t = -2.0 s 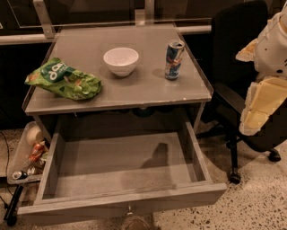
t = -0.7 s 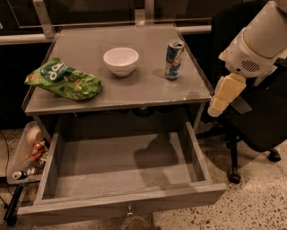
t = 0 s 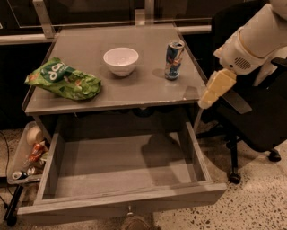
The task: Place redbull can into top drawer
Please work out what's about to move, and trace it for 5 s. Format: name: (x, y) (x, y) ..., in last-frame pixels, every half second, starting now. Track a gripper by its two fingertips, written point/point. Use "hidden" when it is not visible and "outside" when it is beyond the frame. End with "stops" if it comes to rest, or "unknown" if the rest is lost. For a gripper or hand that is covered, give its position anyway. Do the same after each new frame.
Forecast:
redbull can: (174, 60) (174, 60) (174, 60) (174, 60) (173, 60) (172, 59) (172, 59) (170, 60) (170, 61) (178, 61) (191, 68)
robot gripper: (202, 105)/(206, 91) (192, 97)/(198, 82) (182, 88)/(189, 74) (173, 82)/(182, 67) (166, 78)/(175, 64) (158, 75)/(168, 61) (157, 72)/(166, 59) (159, 67)/(165, 59) (161, 65)/(165, 57) (169, 64)/(173, 56) (181, 71)/(186, 63)

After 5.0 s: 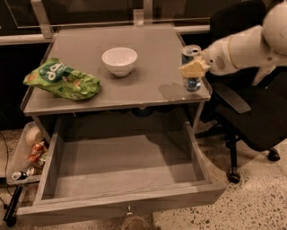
redbull can: (191, 68) (198, 89) (196, 97) (189, 109) (181, 122) (173, 132) (161, 137) (154, 142) (150, 144) stops
robot gripper: (181, 71)/(186, 63) (186, 91)/(191, 82) (184, 98)/(189, 89) (177, 110)/(182, 101) (170, 122)/(175, 113) (162, 132)/(168, 123) (152, 137)/(159, 129) (145, 142)/(154, 134) (141, 144)/(152, 137) (140, 145)/(152, 137) (141, 143)/(155, 135)

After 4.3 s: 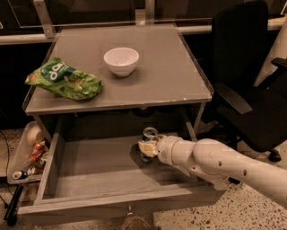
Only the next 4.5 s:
robot gripper: (139, 145)/(152, 137) (141, 143)/(154, 136) (142, 142)/(157, 134) (143, 141)/(158, 134) (142, 142)/(157, 134) (142, 142)/(158, 134) (143, 144)/(158, 136) stops

